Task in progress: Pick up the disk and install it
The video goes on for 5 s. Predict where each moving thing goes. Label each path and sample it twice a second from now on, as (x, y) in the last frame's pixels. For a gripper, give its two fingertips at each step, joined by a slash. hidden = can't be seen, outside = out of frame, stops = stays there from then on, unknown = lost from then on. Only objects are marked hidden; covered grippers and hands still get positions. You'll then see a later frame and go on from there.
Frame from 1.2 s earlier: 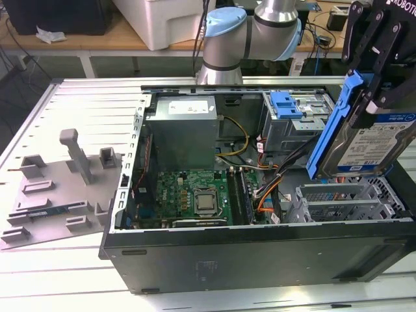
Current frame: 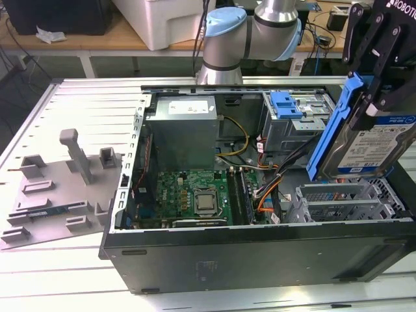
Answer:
hard disk in blue caddy: (371, 131) (371, 133) (370, 134) (370, 135) (369, 137) (367, 139) (366, 142) (365, 144) stops
gripper: (349, 109)/(360, 124) (349, 111)/(359, 126) (349, 112)/(359, 128) (348, 114)/(359, 129) (346, 115)/(357, 131) (345, 117)/(355, 132) (343, 120)/(353, 135) (342, 123)/(352, 138) (341, 124)/(351, 140) stops

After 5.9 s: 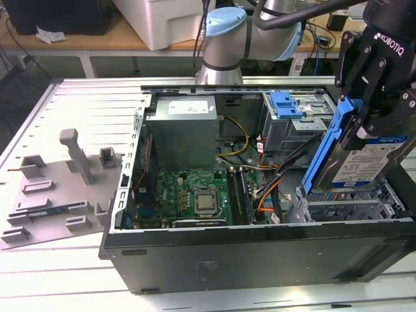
hard disk in blue caddy: (365, 149) (365, 149) (365, 150) (364, 151) (364, 152) (363, 153) (363, 154) (362, 155) (362, 156) stops
gripper: (342, 128)/(352, 144) (342, 128)/(352, 144) (342, 129)/(352, 145) (341, 130)/(351, 146) (341, 131)/(351, 147) (340, 132)/(350, 148) (340, 133)/(350, 149) (339, 135)/(349, 151) (339, 135)/(348, 151) stops

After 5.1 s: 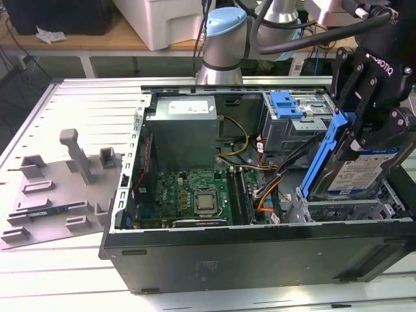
hard disk in blue caddy: (360, 159) (359, 160) (359, 161) (358, 162) (357, 163) (356, 165) (355, 167) (354, 169) (353, 170) stops
gripper: (337, 138)/(347, 154) (337, 139)/(346, 155) (336, 141)/(345, 156) (336, 142)/(345, 158) (336, 143)/(345, 159) (335, 145)/(344, 161) (334, 146)/(343, 162) (333, 148)/(342, 164) (333, 150)/(341, 165) stops

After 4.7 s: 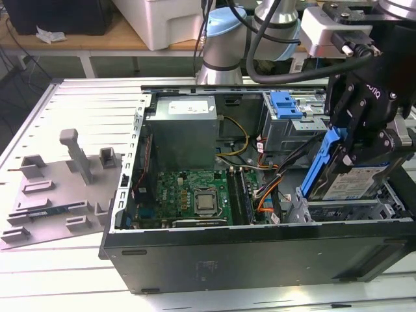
hard disk in blue caddy: (352, 172) (350, 173) (350, 174) (346, 181) (328, 212) (324, 218) stops
gripper: (332, 151)/(340, 167) (331, 153)/(339, 169) (331, 153)/(339, 169) (331, 154)/(339, 169) (331, 153)/(339, 170) (328, 144)/(345, 177) (327, 141)/(347, 178) (327, 142)/(347, 178) (327, 142)/(347, 178) (330, 142)/(350, 178) (335, 142)/(356, 178)

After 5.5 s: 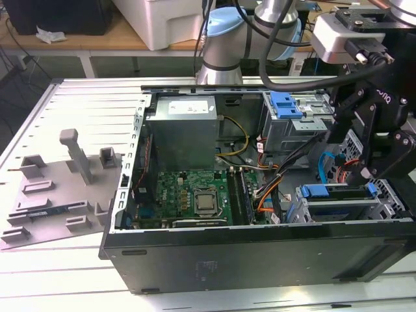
gripper: (336, 142)/(357, 178) (340, 142)/(361, 178) (350, 139)/(369, 175) (358, 135)/(375, 169) (363, 131)/(379, 163) (363, 131)/(379, 162) (367, 132)/(385, 162) (364, 132)/(381, 161) (364, 134)/(381, 163) (362, 137)/(378, 166) (361, 140)/(377, 168)

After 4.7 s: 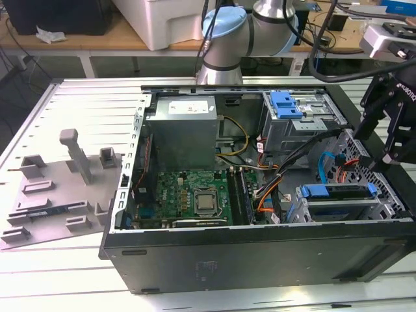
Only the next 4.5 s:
gripper: (362, 138)/(378, 166) (360, 140)/(376, 168) (360, 140)/(375, 168) (360, 144)/(372, 166) (362, 145)/(372, 164) (362, 151)/(368, 160) (365, 152)/(371, 161) (364, 150)/(370, 158) stops

